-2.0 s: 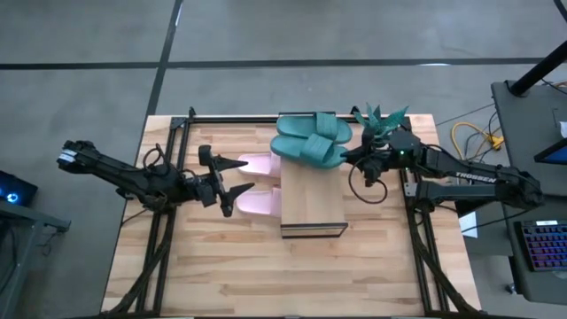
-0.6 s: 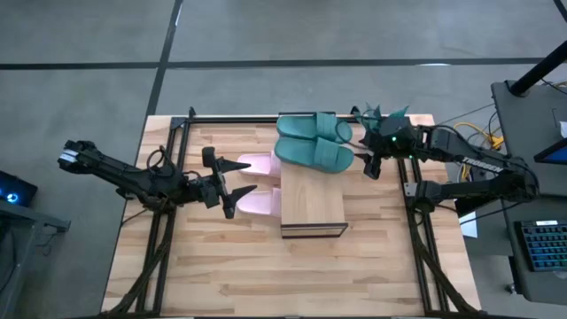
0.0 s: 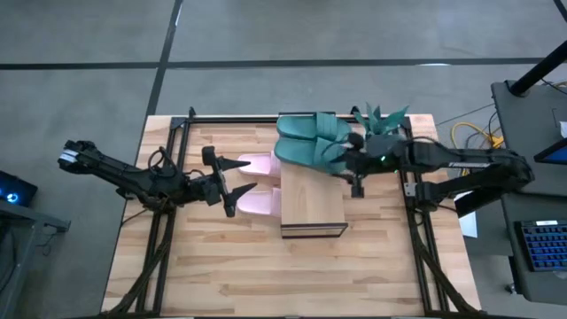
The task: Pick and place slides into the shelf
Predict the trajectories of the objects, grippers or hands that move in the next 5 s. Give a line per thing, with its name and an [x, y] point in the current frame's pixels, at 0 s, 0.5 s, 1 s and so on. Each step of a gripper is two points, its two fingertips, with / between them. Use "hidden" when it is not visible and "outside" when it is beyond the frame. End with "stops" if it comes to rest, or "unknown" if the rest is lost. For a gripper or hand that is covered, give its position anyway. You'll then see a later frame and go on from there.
robot's left gripper: [250, 163]/[256, 182] [250, 163]/[256, 182] [250, 164]/[256, 182] [250, 164]/[256, 183] [251, 165]/[256, 183] [251, 165]/[256, 183] [251, 165]/[256, 184] [252, 172]/[256, 190] [255, 191]/[260, 206] [263, 193]/[270, 203] [272, 199]/[277, 208]
robot's right gripper: [330, 174]/[330, 163] [327, 183]/[327, 180] [330, 175]/[330, 175] [332, 167]/[332, 167] [330, 172]/[330, 172] [334, 162]/[334, 162] [334, 163]/[334, 163] [327, 165]/[328, 156] stops

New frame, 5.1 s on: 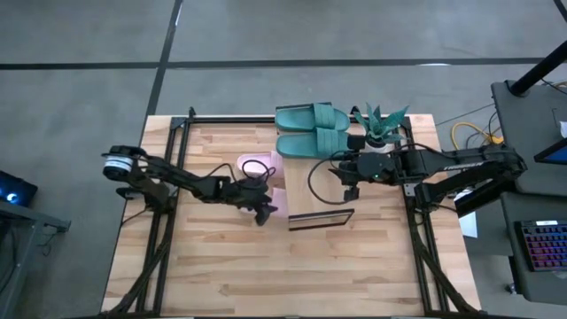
pink slide: [268, 203] [268, 202] [251, 185] [247, 175] [251, 176] [256, 182] [261, 188] [271, 169] [281, 144] [290, 136] [294, 134]
robot's left gripper: [273, 201]/[276, 209] [270, 207]/[270, 208] [250, 189]/[250, 189] [243, 180]/[243, 180] [248, 184]/[248, 184] [252, 190]/[252, 190] [254, 193]/[254, 193] [255, 192]/[252, 200] [242, 158]/[244, 178] [259, 153]/[264, 169] [291, 156]/[294, 170]
robot's right gripper: [329, 169]/[330, 161] [330, 168]/[330, 162] [329, 168]/[329, 161] [319, 173]/[319, 167] [305, 187]/[300, 178] [288, 184]/[284, 178] [287, 190]/[285, 187] [289, 184]/[288, 183] [309, 163]/[309, 162] [315, 149]/[316, 148] [313, 152]/[314, 151]

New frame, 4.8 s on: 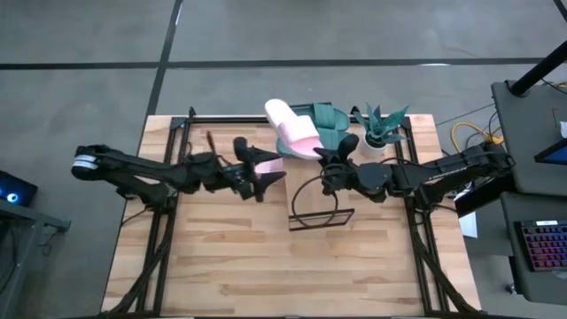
pink slide: [295, 131] [291, 139] [291, 138] [294, 143] [286, 189] [280, 222] [282, 219] [285, 216] [290, 212] [296, 208] [300, 195]
robot's left gripper: [280, 156]/[285, 172] [301, 151]/[303, 165] [303, 150]/[304, 159] [301, 156]/[302, 158] [279, 198]/[279, 199] [248, 237]/[248, 238] [253, 234]/[253, 235] [253, 234]/[253, 235] [259, 231]/[259, 232] [268, 232]/[268, 233] [277, 205]/[275, 214]
robot's right gripper: [313, 152]/[314, 150] [312, 157]/[312, 155] [312, 157]/[312, 156] [310, 162]/[311, 159] [339, 188]/[341, 181] [347, 225]/[347, 219] [326, 222]/[324, 215] [319, 211]/[318, 202] [317, 207]/[317, 197] [317, 202]/[316, 193] [319, 185]/[318, 183]

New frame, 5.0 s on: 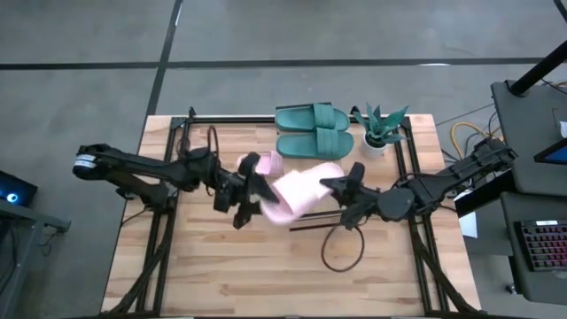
pink slide: [300, 192] [309, 178] [311, 172] [312, 170] [309, 173] [308, 172] [305, 177] [311, 194] [316, 194] [321, 194] [319, 186]
robot's left gripper: [277, 201]/[275, 212] [257, 181]/[253, 201] [258, 183]/[253, 203] [269, 182]/[265, 198] [284, 175]/[282, 189] [284, 182]/[283, 183] [275, 193]/[275, 194] [282, 200]/[282, 201] [290, 202]/[290, 203] [293, 201]/[293, 202] [292, 192]/[290, 201]
robot's right gripper: [319, 183]/[319, 181] [331, 175]/[331, 173] [335, 170]/[335, 168] [332, 170]/[332, 168] [332, 171]/[332, 169] [331, 171]/[331, 167] [334, 191]/[333, 181] [328, 193]/[327, 186] [325, 189]/[323, 180] [325, 193]/[322, 184] [321, 184]/[321, 184]

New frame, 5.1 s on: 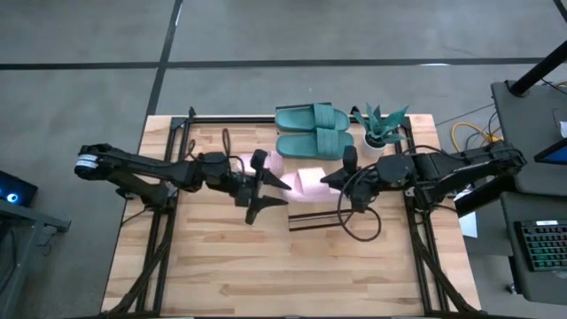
pink slide: [319, 185] [315, 179] [310, 178] [315, 171] [317, 167] stops
robot's left gripper: [290, 189]/[288, 201] [269, 183]/[263, 203] [256, 180]/[251, 200] [257, 183]/[252, 203] [258, 184]/[252, 203] [258, 184]/[252, 203] [257, 185]/[252, 204] [257, 186]/[251, 205] [257, 187]/[251, 206] [256, 177]/[254, 195] [243, 157]/[251, 169]
robot's right gripper: [321, 182]/[321, 182] [316, 176]/[316, 176] [308, 176]/[308, 176] [310, 168]/[310, 168] [313, 168]/[312, 166] [319, 168]/[314, 162] [333, 180]/[332, 179] [339, 182]/[339, 182] [339, 175]/[339, 175] [335, 177]/[335, 177] [333, 154]/[333, 154]

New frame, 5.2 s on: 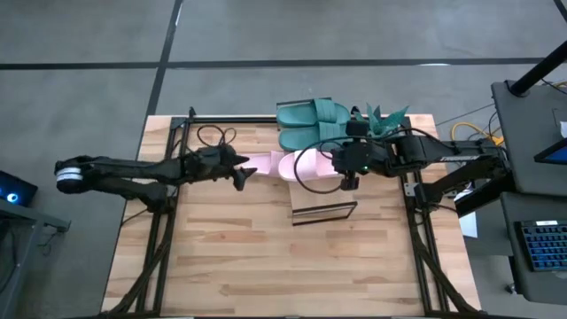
pink slide: [267, 165] [267, 165] [267, 165] [266, 165] [258, 168] [243, 165] [242, 165] [252, 171] [262, 176] [272, 179] [280, 181]
robot's left gripper: [249, 158]/[256, 168] [262, 162]/[268, 170] [271, 163]/[278, 171] [274, 169]/[276, 172] [262, 181]/[262, 181] [243, 174]/[243, 174] [234, 174]/[234, 174] [244, 181]/[244, 181] [252, 185]/[252, 185] [260, 192]/[260, 192] [270, 192]/[270, 192]
robot's right gripper: [332, 151]/[332, 151] [332, 150]/[332, 150] [333, 150]/[333, 150] [334, 150]/[334, 150] [334, 150]/[334, 150] [338, 147]/[338, 147] [322, 159]/[322, 159] [305, 185]/[303, 183] [302, 193]/[296, 186] [301, 187]/[297, 181] [302, 188]/[299, 183]

